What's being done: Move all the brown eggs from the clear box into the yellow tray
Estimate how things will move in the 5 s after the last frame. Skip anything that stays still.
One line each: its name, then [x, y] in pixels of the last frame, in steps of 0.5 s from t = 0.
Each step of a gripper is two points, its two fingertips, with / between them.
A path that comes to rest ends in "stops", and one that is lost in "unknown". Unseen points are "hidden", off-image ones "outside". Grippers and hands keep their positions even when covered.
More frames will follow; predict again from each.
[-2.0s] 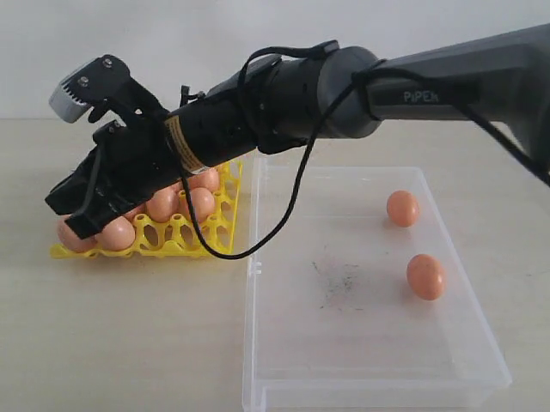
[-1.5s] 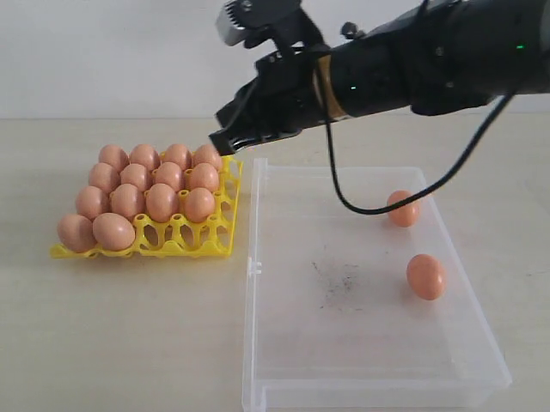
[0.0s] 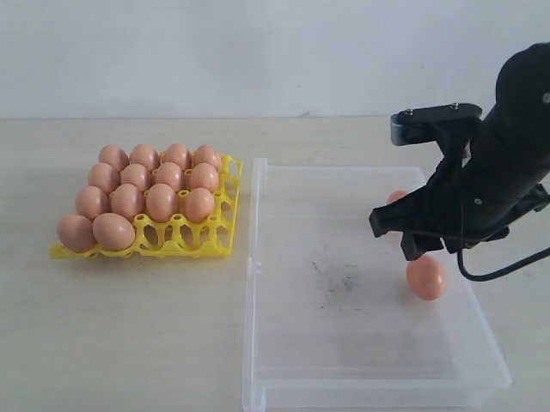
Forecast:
brown egg: [425, 276] [410, 269] [395, 262] [398, 258] [397, 251] [397, 248] [413, 268] [430, 287] [430, 288] [406, 240] [355, 203]
robot's right gripper: [408, 251]/[447, 244] [394, 278]/[430, 268] [394, 275]/[420, 253] [403, 274]/[422, 245] [392, 258]/[409, 229] [372, 234]/[402, 217] [375, 236]/[395, 209] [401, 269]/[422, 243] [413, 286]/[438, 262] [408, 309]/[431, 289] [310, 174]/[338, 159]

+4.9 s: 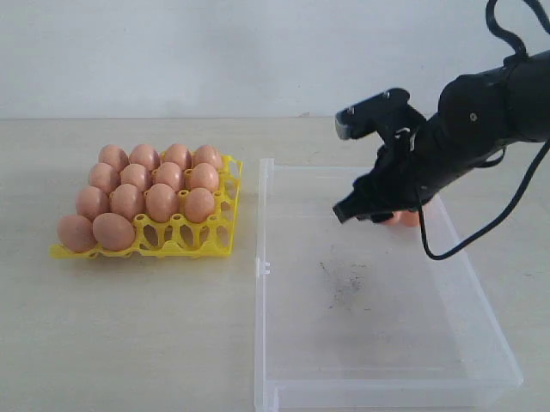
brown egg: [388, 205] [264, 198] [140, 190] [138, 199] [145, 209] [150, 213] [155, 214] [162, 211] hidden [179, 207] [179, 207]
yellow egg tray: [153, 208] [153, 208] [153, 208] [153, 207] [154, 207] [156, 205] [158, 202] [166, 196] [174, 191] stops
robot's right gripper: [358, 213]/[385, 198] [185, 127]/[215, 106] [110, 199]/[132, 172] [119, 230]/[138, 204] [126, 222]/[146, 198] [131, 225]/[150, 201] [136, 227]/[157, 205] [136, 216]/[168, 194] [146, 192]/[180, 174] [179, 149]/[189, 144] [367, 147]/[367, 147]

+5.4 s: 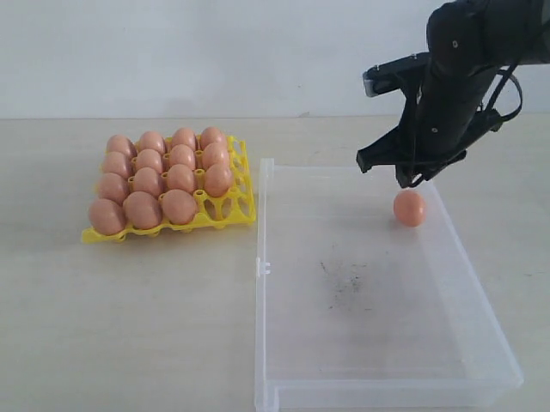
brown egg: [409, 209] [406, 210] [400, 214] [381, 201] [301, 160] [266, 167] [231, 174] [212, 180] [215, 182] stops
clear plastic box: [375, 287] [380, 285] [380, 285] [380, 283] [381, 275] stops
robot's right gripper: [400, 182]/[423, 174] [375, 213]/[417, 201] [376, 212]/[401, 204] [369, 196]/[394, 187] [272, 141]/[296, 131] [214, 134]/[238, 121] [191, 178]/[211, 162] [187, 172]/[206, 155] [191, 175]/[211, 159] stops

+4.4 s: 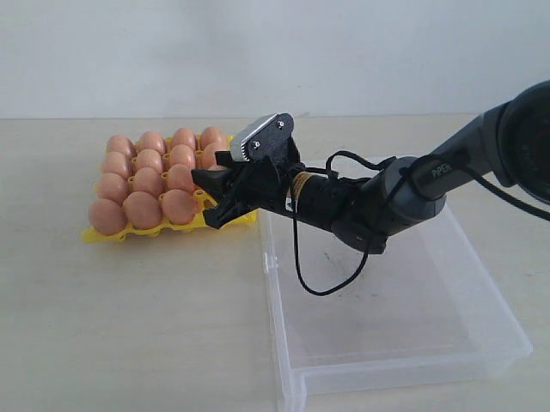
brown egg: [219, 182] [217, 183] [212, 191] [209, 195] [213, 202] stops
robot's right gripper: [197, 175]/[217, 160] [193, 176]/[212, 158] [188, 190]/[206, 171] [186, 194]/[202, 174] [180, 190]/[206, 165] [209, 119]/[210, 118] [369, 4]/[369, 4] [496, 164]/[496, 164] [455, 177]/[455, 176] [456, 197]/[456, 197] [393, 71]/[394, 70]

